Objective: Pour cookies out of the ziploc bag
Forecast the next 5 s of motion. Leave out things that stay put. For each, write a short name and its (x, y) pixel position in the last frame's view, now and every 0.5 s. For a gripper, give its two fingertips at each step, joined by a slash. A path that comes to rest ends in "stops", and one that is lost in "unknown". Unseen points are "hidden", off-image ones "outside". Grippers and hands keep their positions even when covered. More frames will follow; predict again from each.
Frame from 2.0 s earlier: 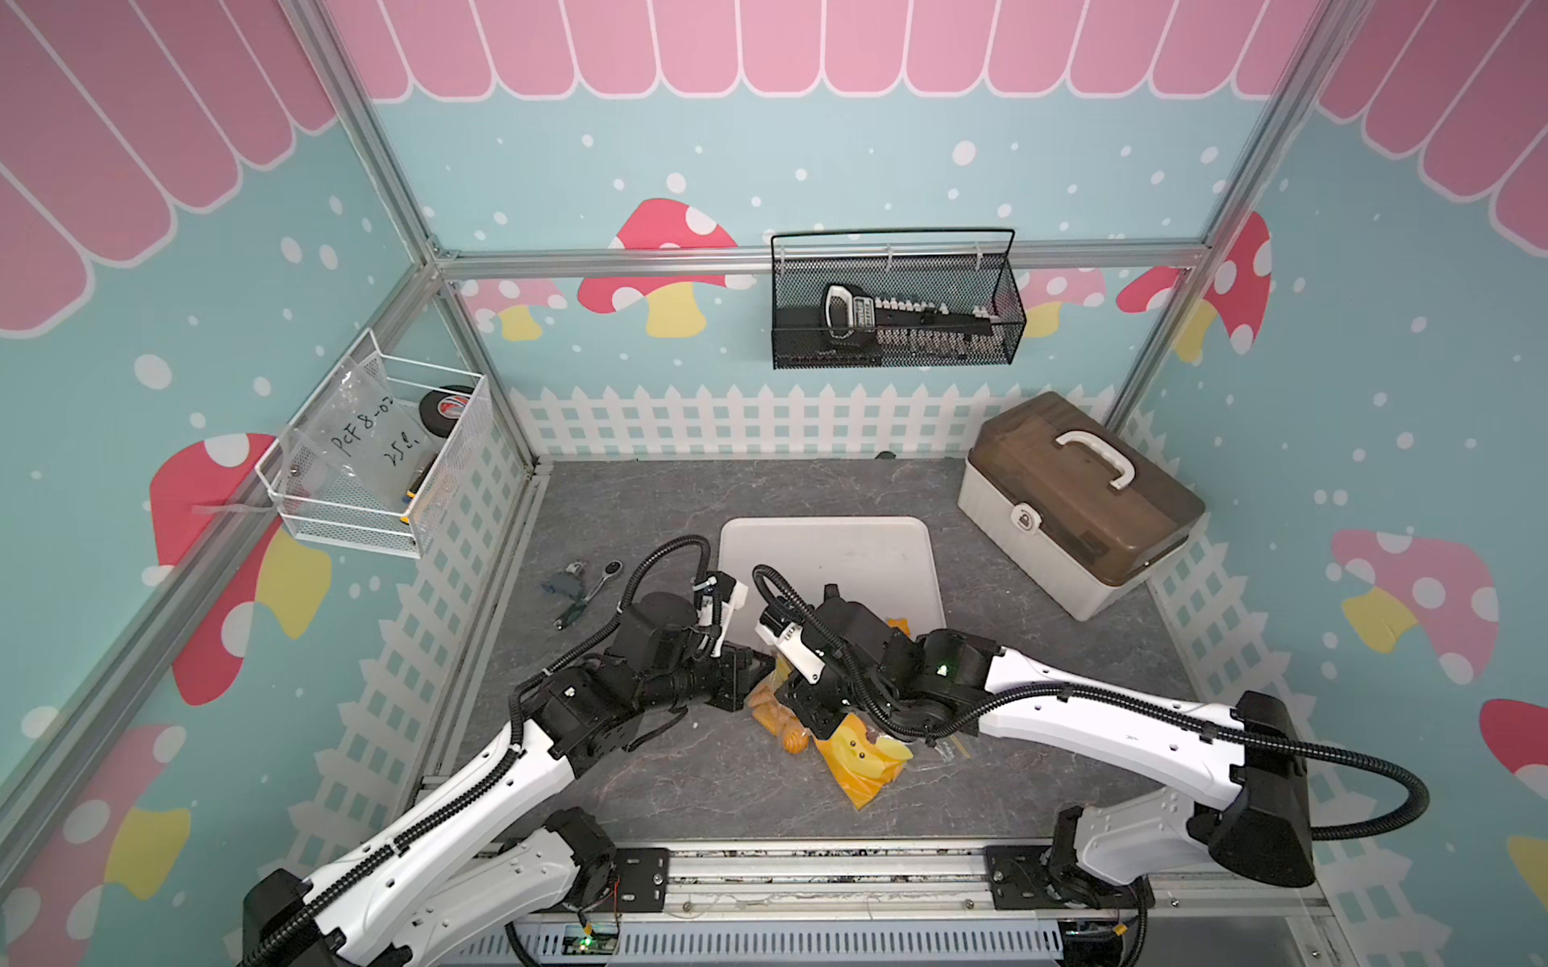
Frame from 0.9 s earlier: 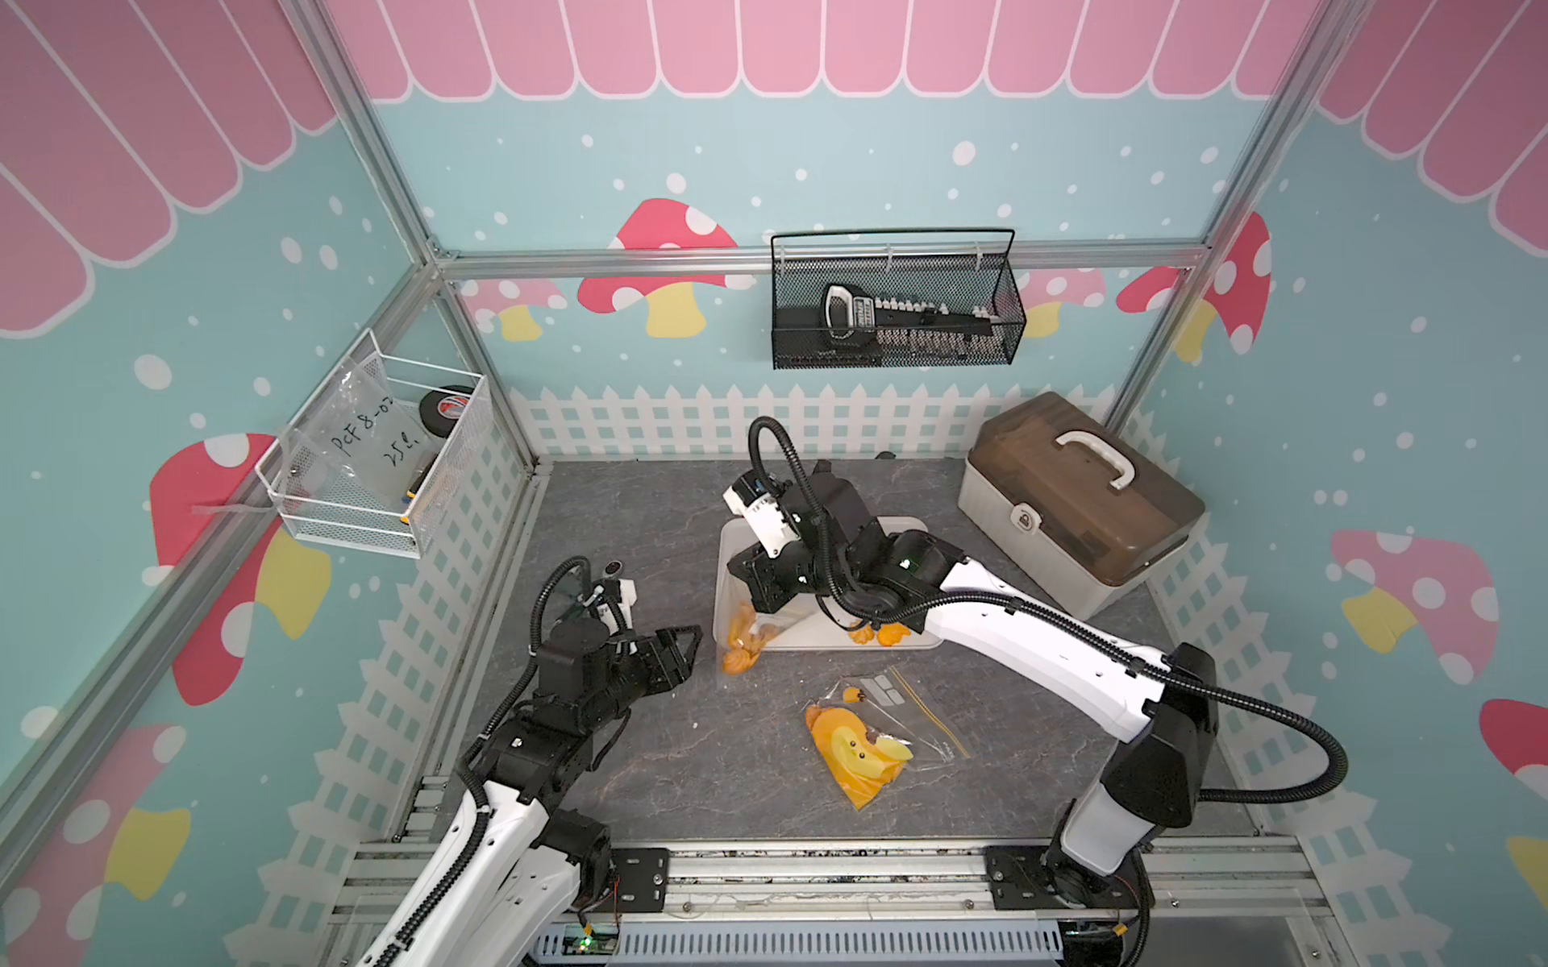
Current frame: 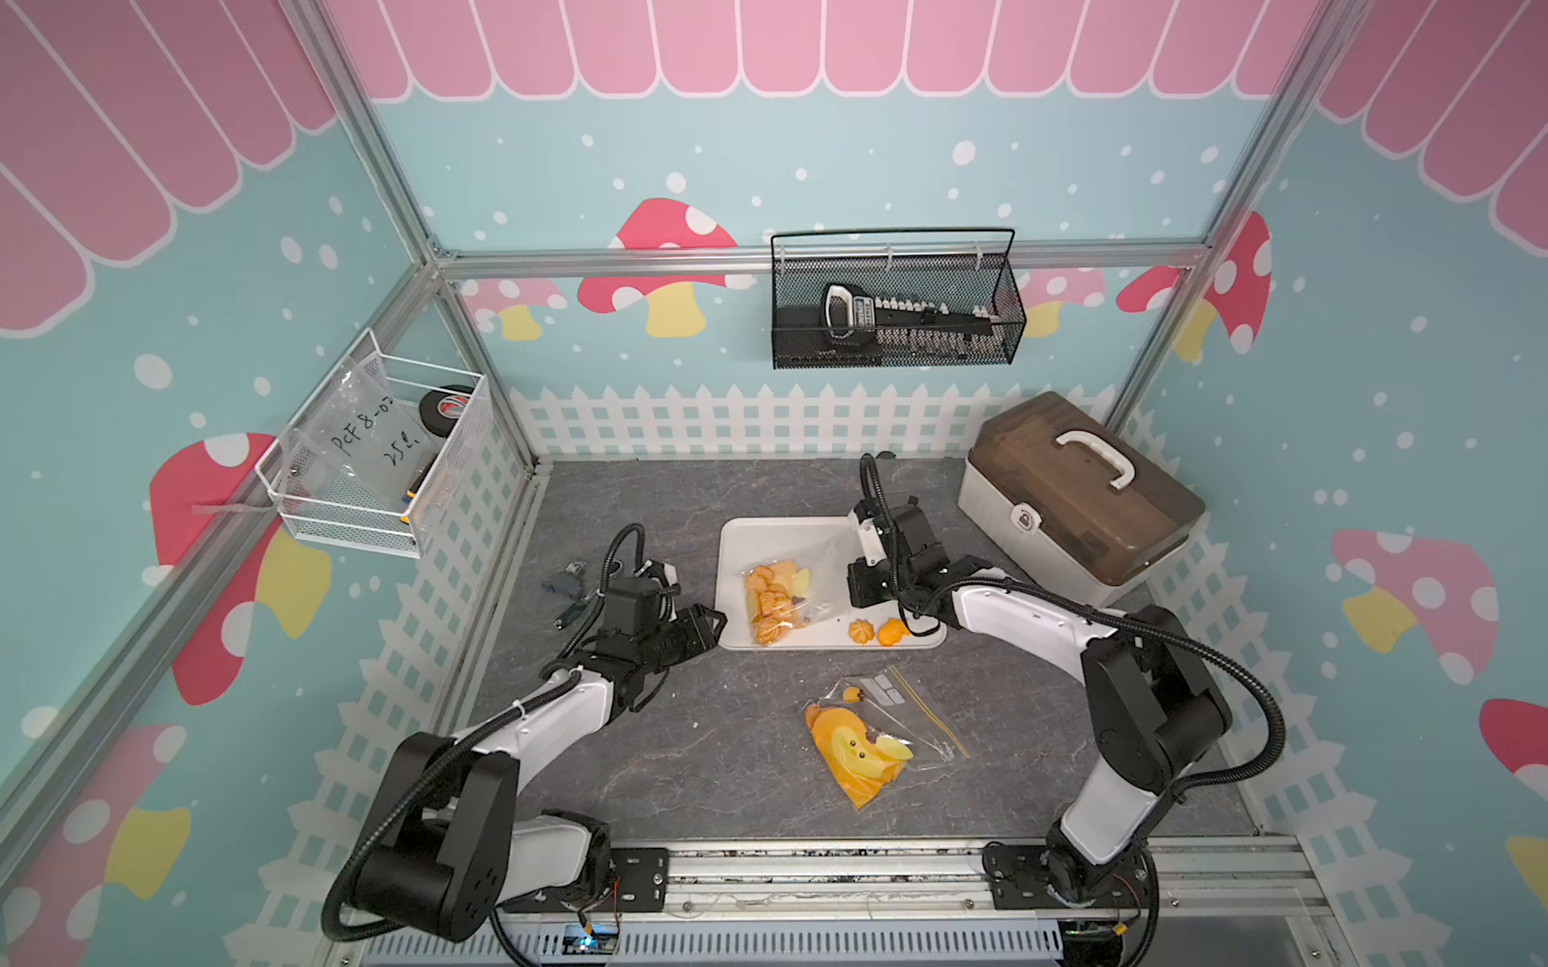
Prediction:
clear ziploc bag with pale print: (798, 595) (808, 590) (808, 590) (812, 591) (815, 590) (806, 584) (797, 574) (787, 565) (785, 556) (788, 548) (748, 537)
robot's left gripper: (704, 627)/(724, 618) (730, 580)/(745, 573) (728, 582)/(748, 570) (733, 578)/(748, 567) (755, 573)/(755, 573) (740, 528)/(740, 528) (766, 523)/(766, 523) (781, 493)/(781, 493) (786, 490)/(786, 490) (775, 482)/(775, 482) (730, 481)/(730, 481)
robot's right gripper: (850, 575)/(852, 575) (872, 559)/(888, 556) (880, 554)/(897, 551) (884, 564)/(901, 561) (886, 562)/(902, 559) (887, 563)/(902, 560) (887, 562)/(902, 559) (883, 569)/(897, 566) (882, 567)/(898, 564) (885, 571)/(905, 567) (896, 574)/(948, 566)

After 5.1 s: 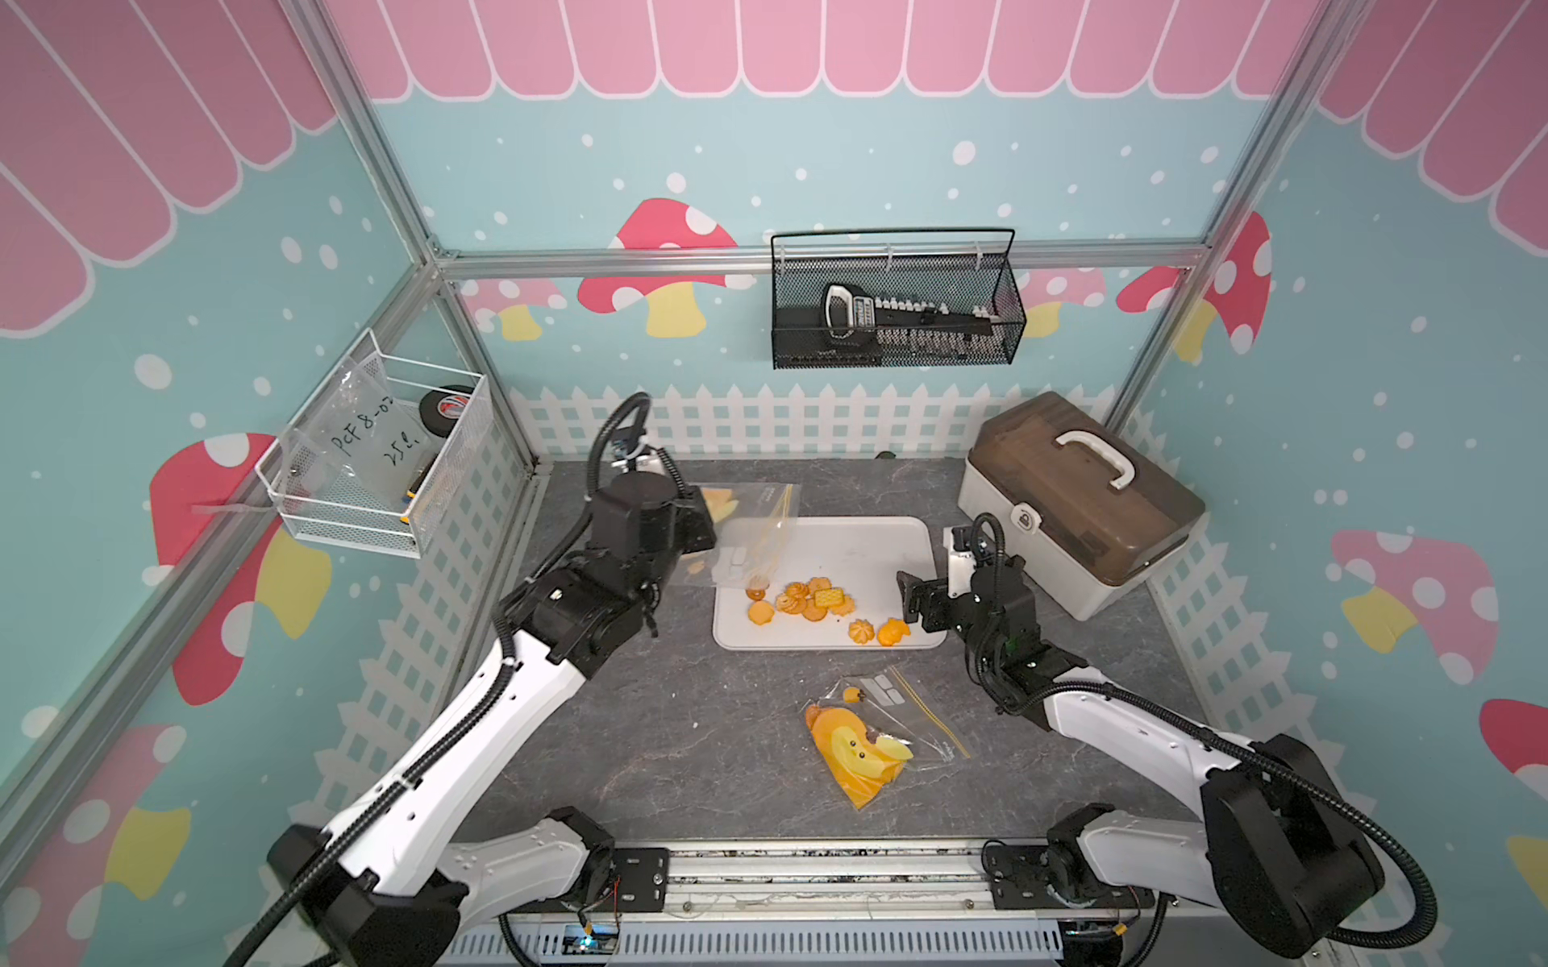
clear ziploc bag with pale print: (738, 534) (619, 624) (630, 644) (640, 657) stops
robot's left gripper: (685, 488)/(685, 488) (576, 589)/(576, 589) (566, 617)/(567, 615) (544, 623)/(585, 583) (650, 604)/(701, 588) (744, 619)/(791, 622) (805, 671)/(847, 690) (814, 704)/(843, 716) (819, 705)/(832, 709) stops
robot's right gripper: (900, 574)/(954, 567) (905, 571)/(960, 565) (906, 571)/(961, 565) (913, 572)/(969, 569) (925, 571)/(978, 572) (915, 598)/(962, 599) (909, 660)/(954, 663) (926, 690)/(971, 695) (912, 713)/(950, 721) (908, 716)/(931, 722) (927, 696)/(960, 702)

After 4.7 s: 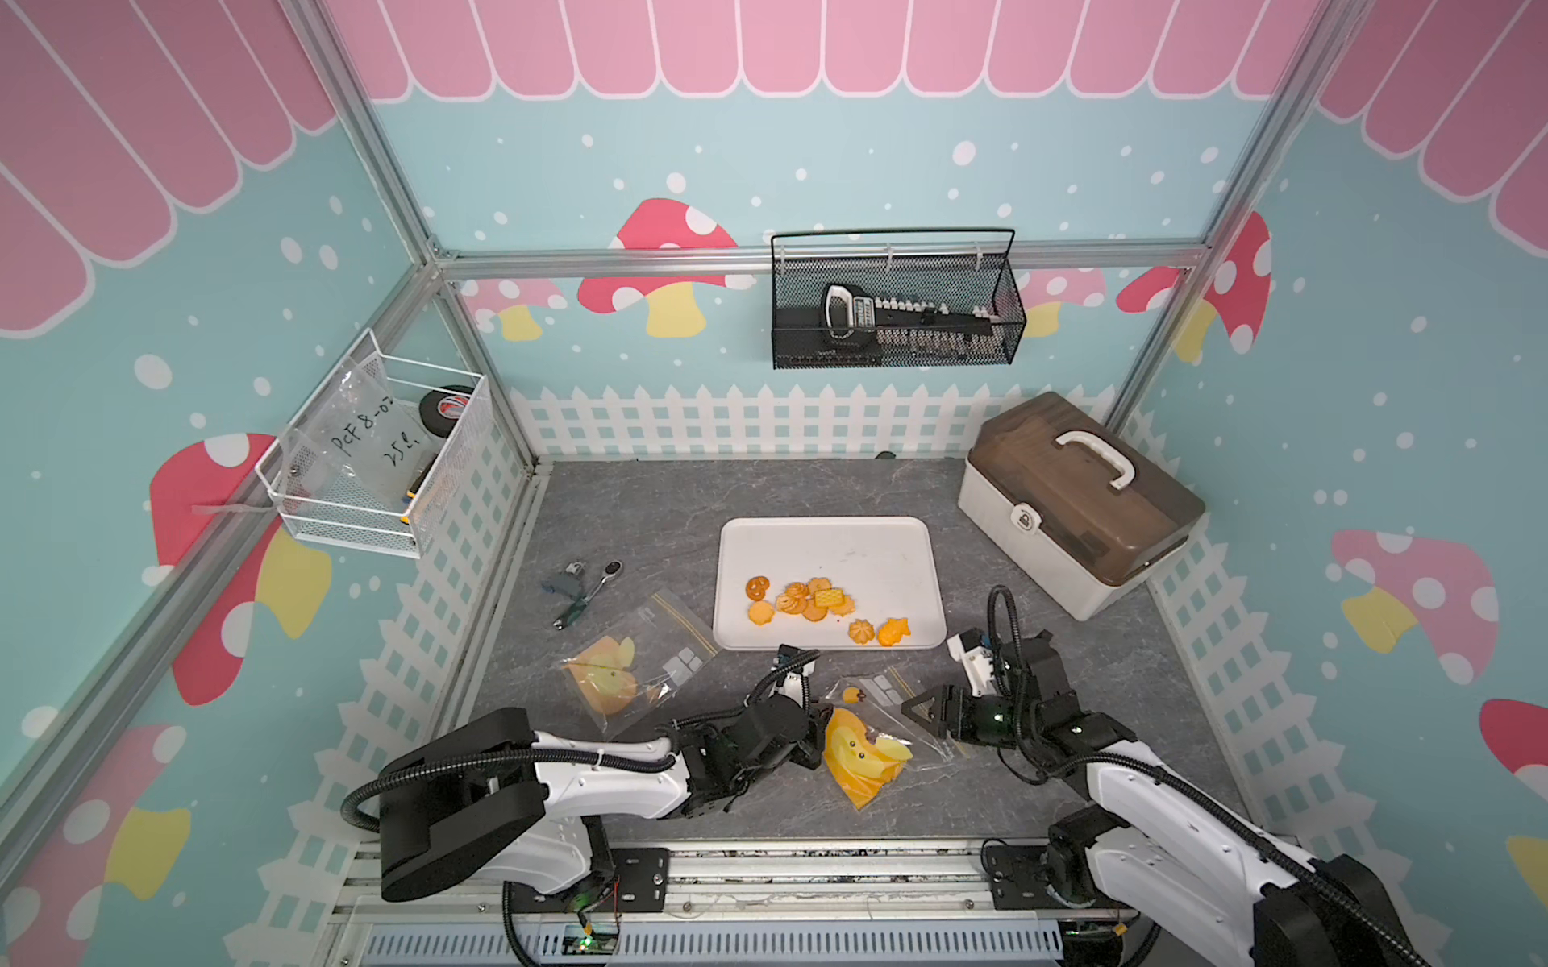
robot's left gripper: (819, 705)/(832, 710) (819, 705)/(832, 710) (822, 702)/(839, 707) (822, 705)/(839, 710) (823, 704)/(840, 709) (823, 704)/(840, 709) (824, 705)/(841, 710) (822, 705)/(838, 710) (823, 704)/(839, 709) (800, 705)/(815, 710) (763, 687)/(776, 690)
robot's right gripper: (903, 707)/(927, 714) (932, 713)/(971, 721) (908, 722)/(943, 732) (901, 700)/(924, 709) (889, 688)/(910, 694) (894, 684)/(914, 684) (898, 701)/(913, 700) (906, 683)/(907, 683) (897, 689)/(901, 689) (898, 665)/(899, 665) (878, 646)/(880, 646)

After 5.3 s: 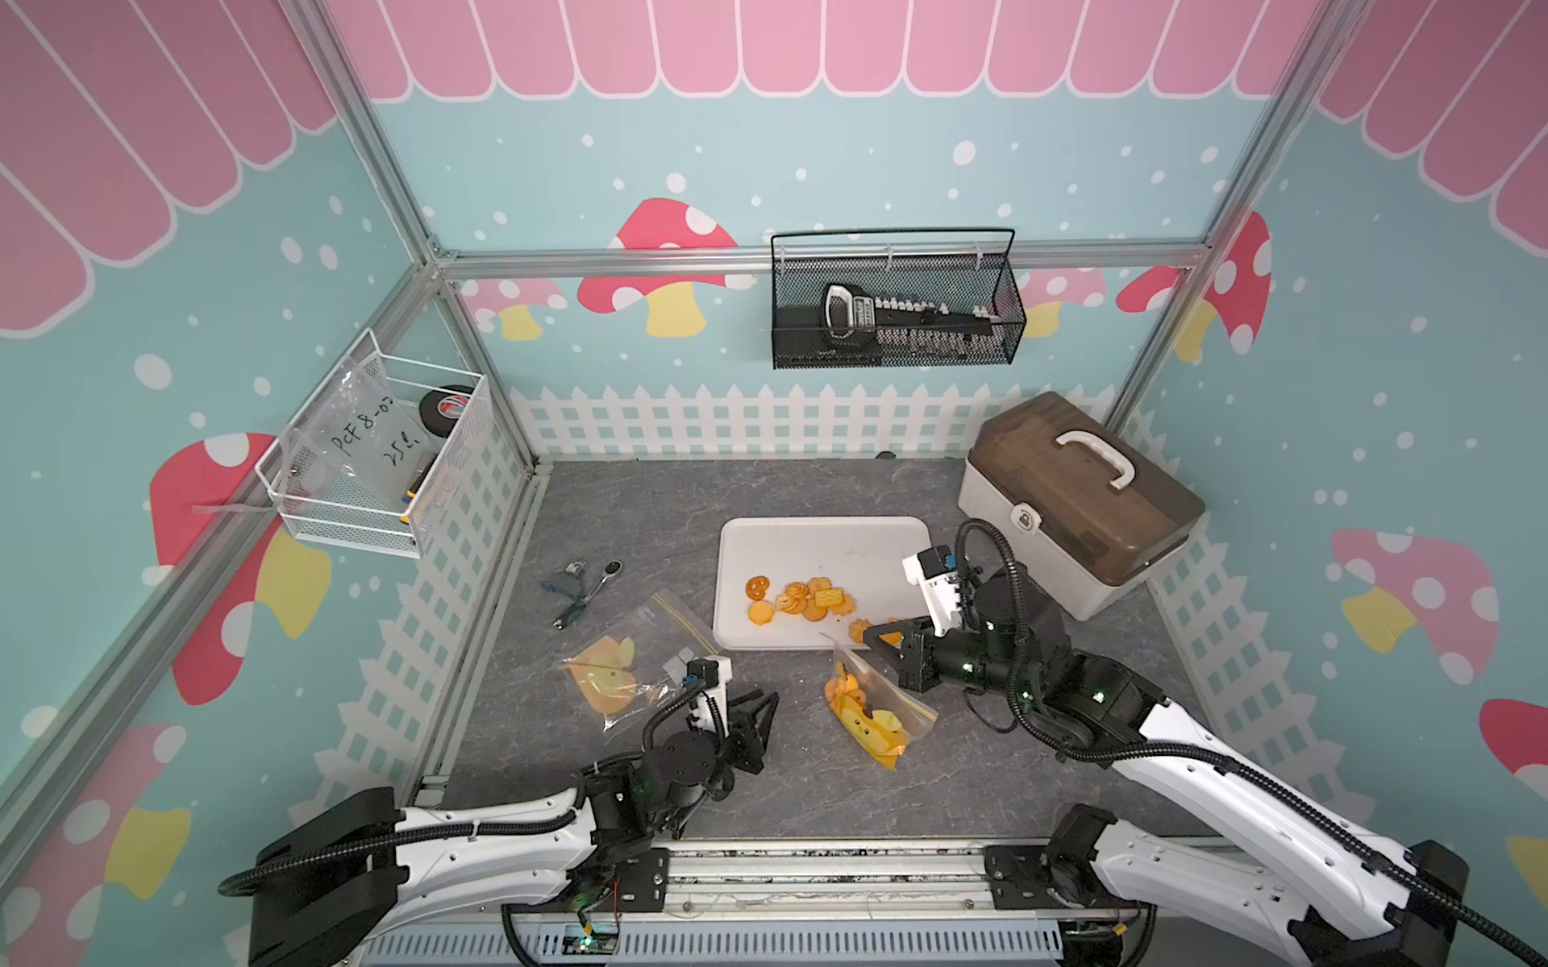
ziploc bag with bright yellow print: (878, 703) (897, 694) (903, 686) (905, 684) (902, 689) (890, 696) (877, 710) stops
robot's left gripper: (763, 693)/(777, 697) (777, 694)/(791, 698) (821, 705)/(836, 711) (829, 701)/(846, 706) (825, 704)/(842, 709) (825, 702)/(841, 707) (828, 687)/(849, 690) (855, 707)/(871, 708) (855, 699)/(871, 702) (856, 684)/(874, 689) (851, 682)/(868, 688)
robot's right gripper: (865, 634)/(867, 634) (901, 627)/(910, 625) (950, 642)/(1006, 649) (941, 646)/(975, 664) (942, 648)/(954, 653) (927, 674)/(928, 674) (880, 740)/(882, 740) (897, 695)/(919, 690) (907, 694)/(930, 692) (913, 708)/(939, 707) (876, 705)/(899, 705)

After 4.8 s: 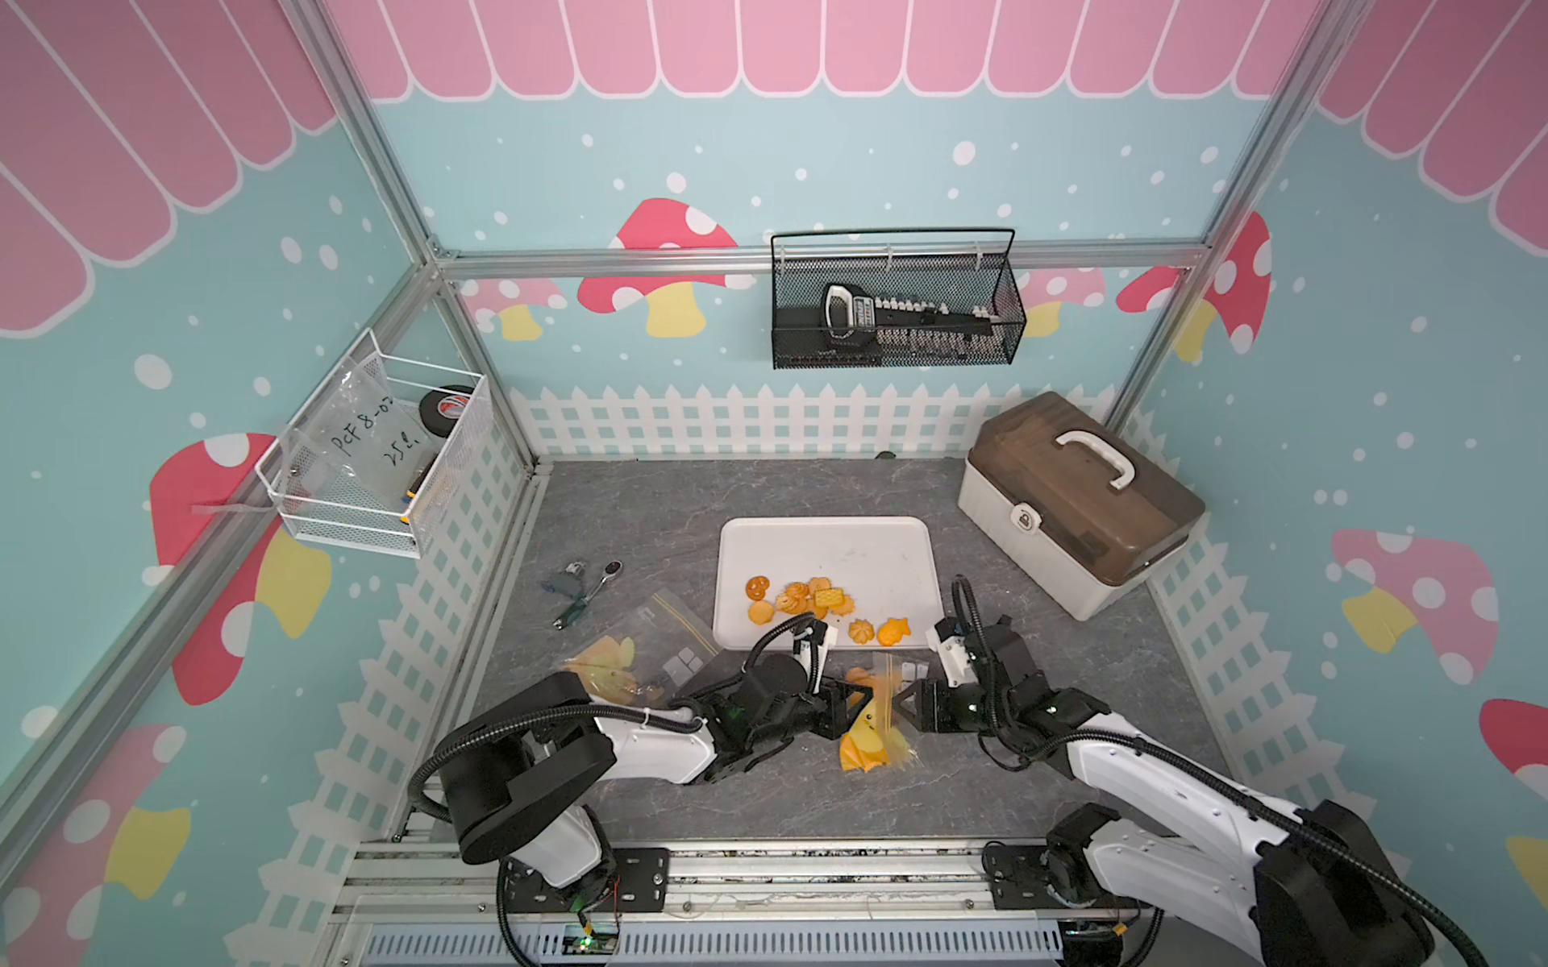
ziploc bag with bright yellow print: (880, 716) (870, 716) (859, 717) (849, 718) (849, 718) (848, 718) (844, 718) stops
robot's left gripper: (854, 688)/(871, 693) (835, 682)/(852, 687) (810, 674)/(827, 677) (792, 662)/(805, 663) (808, 677)/(820, 680) (828, 682)/(840, 685) (828, 679)/(839, 682) (781, 663)/(794, 665) (768, 669)/(781, 671) stops
robot's right gripper: (893, 703)/(917, 703) (840, 703)/(861, 701) (846, 685)/(868, 681) (861, 696)/(885, 688) (852, 719)/(873, 709) (858, 730)/(872, 722) (854, 746)/(870, 735) (844, 753)/(857, 744) (832, 711)/(850, 698) (832, 735)/(851, 720) (822, 741)/(839, 727)

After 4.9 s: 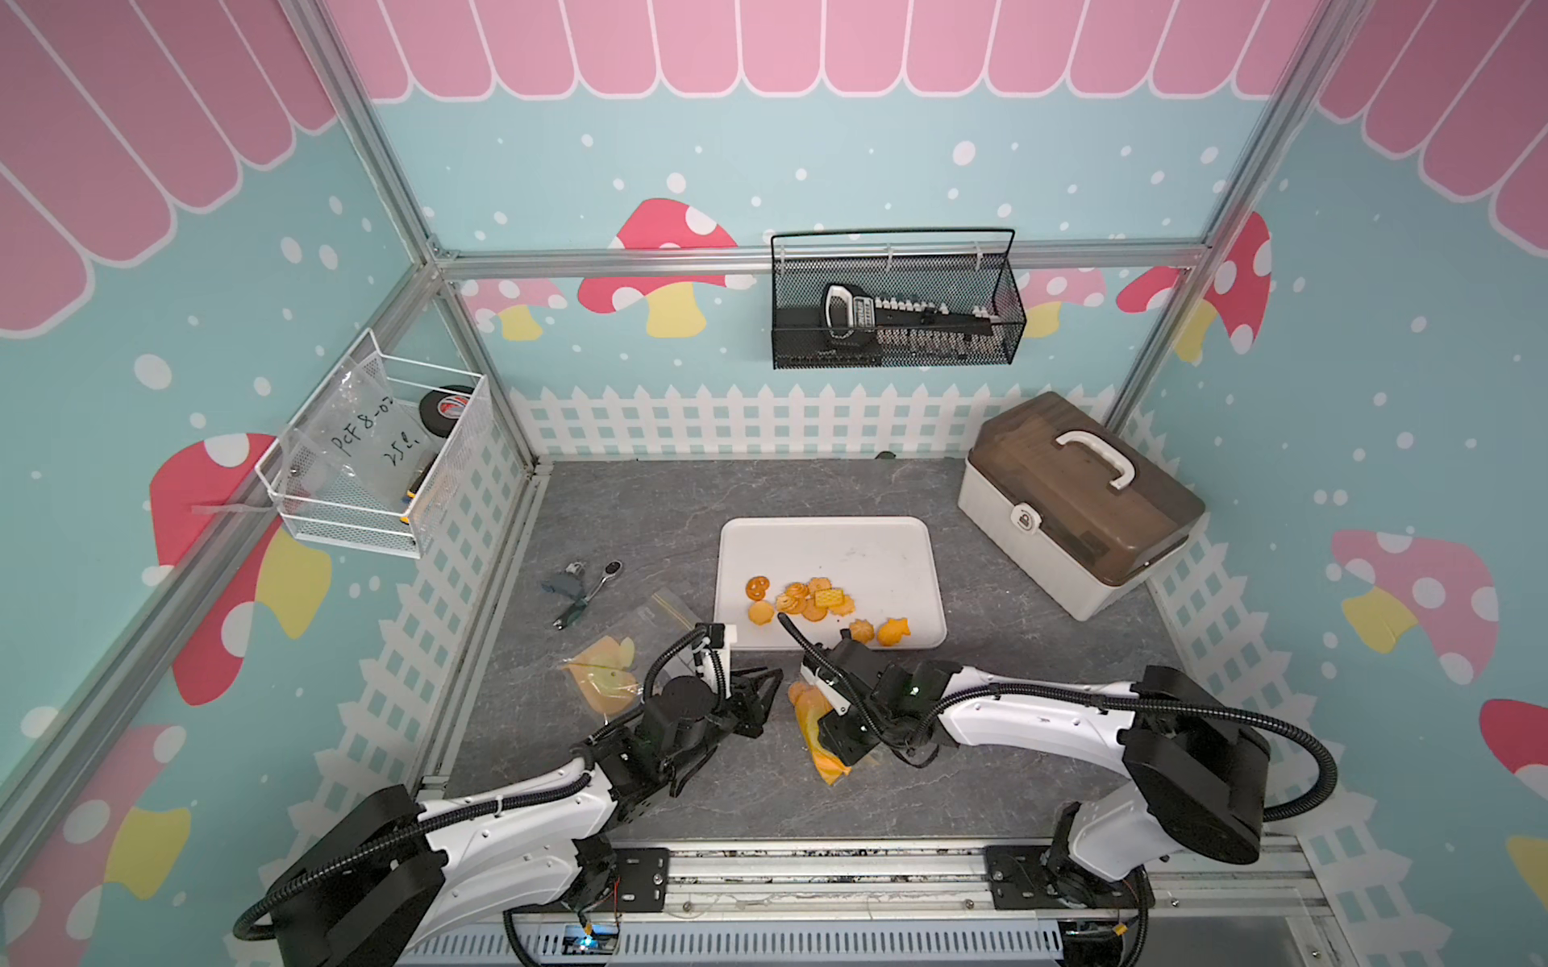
robot's left gripper: (768, 671)/(781, 673) (773, 677)/(786, 679) (825, 690)/(837, 694) (872, 694)/(884, 698) (876, 700)/(888, 705) (868, 704)/(880, 709) (865, 703)/(877, 709) (864, 703)/(877, 708) (863, 703)/(876, 709) (862, 704)/(875, 709) (840, 693)/(853, 696)
robot's right gripper: (822, 742)/(840, 728) (843, 724)/(845, 723) (875, 722)/(877, 721) (879, 747)/(885, 743) (882, 725)/(893, 721) (882, 718)/(892, 715) (878, 721)/(885, 719) (880, 724)/(885, 722) (882, 733)/(890, 731) (876, 741)/(879, 740) (870, 719)/(871, 719)

